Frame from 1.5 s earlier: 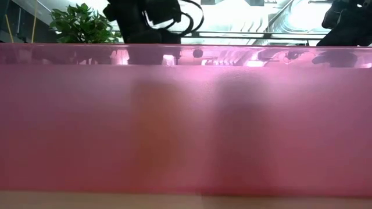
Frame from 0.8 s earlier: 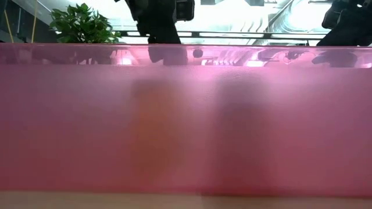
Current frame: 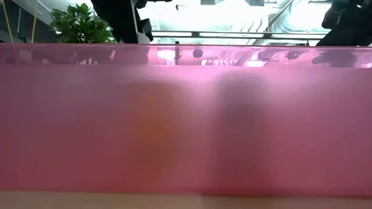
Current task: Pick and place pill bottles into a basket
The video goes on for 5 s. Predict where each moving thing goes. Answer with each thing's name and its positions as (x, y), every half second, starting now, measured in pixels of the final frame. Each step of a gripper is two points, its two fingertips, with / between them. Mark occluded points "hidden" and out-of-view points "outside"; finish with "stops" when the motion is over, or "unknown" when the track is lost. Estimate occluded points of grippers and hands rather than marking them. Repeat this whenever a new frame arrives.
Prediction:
white pill bottle: (131, 56) (121, 58) (111, 61) (102, 60) (90, 62) hidden hidden hidden hidden hidden hidden
robot's left gripper: (141, 48)/(132, 30) (132, 39)/(121, 19) (120, 45)/(107, 27) (114, 49)/(99, 27) (100, 70)/(80, 53) (99, 84)/(81, 70) (100, 102)/(69, 88) (118, 69)/(84, 36) (147, 15)/outside outside outside

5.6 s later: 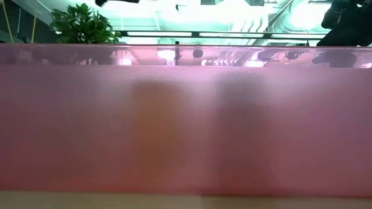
robot's left gripper: outside (146, 26)/(152, 4) (148, 60)/(156, 45) (153, 62)/(156, 52) (158, 72)/(156, 67) (155, 84)/(155, 78) (167, 85)/(169, 78) (165, 96)/(167, 88) (167, 101)/(170, 94) (171, 105)/(174, 98) (170, 112)/(173, 105)

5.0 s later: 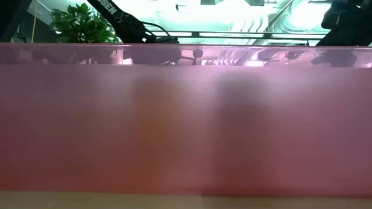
white pill bottle: hidden hidden hidden hidden hidden hidden hidden hidden (144, 6) (130, 14) (117, 30)
robot's left gripper: (170, 112)/(173, 105) (168, 115)/(172, 109) (169, 119)/(174, 113) (170, 118)/(173, 114) (170, 118)/(173, 114) (181, 97)/(184, 92) (187, 70)/(189, 59) (184, 31)/(181, 8) outside (137, 11)/outside (138, 16)/outside

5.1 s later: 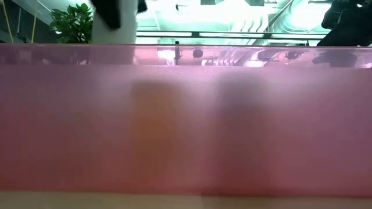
white pill bottle: (114, 34) (115, 50) hidden hidden hidden hidden hidden hidden hidden hidden hidden
robot's left gripper: (133, 26)/(120, 5) (126, 48)/(120, 31) (131, 75)/(127, 62) (130, 80)/(124, 66) (117, 100)/(110, 88) (122, 98)/(116, 85) (121, 105)/(116, 93) (121, 116)/(115, 105) (142, 102)/(138, 80) (162, 64)/(166, 38) (173, 33)/(183, 14)

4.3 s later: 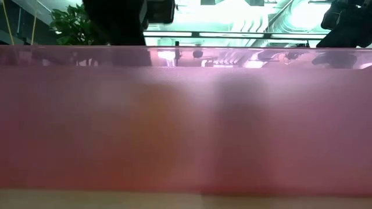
robot's left gripper: (150, 84)/(147, 57) (173, 42)/(182, 21) (167, 25)/(177, 8) (149, 12)/outside (119, 16)/outside (110, 29)/(107, 10) (111, 25)/(104, 4) (110, 24)/(101, 2) (110, 37)/(103, 16) (110, 53)/(107, 36) (103, 80)/(101, 66)
robot's right gripper: (316, 49)/(312, 62) (316, 48)/(312, 62) (319, 47)/(313, 61) (318, 47)/(312, 61) (301, 43)/(300, 55) (292, 33)/(293, 45) (291, 16)/(289, 30) (290, 15)/(283, 31) (293, 24)/(284, 40) (291, 54)/(284, 65) (291, 56)/(284, 64)

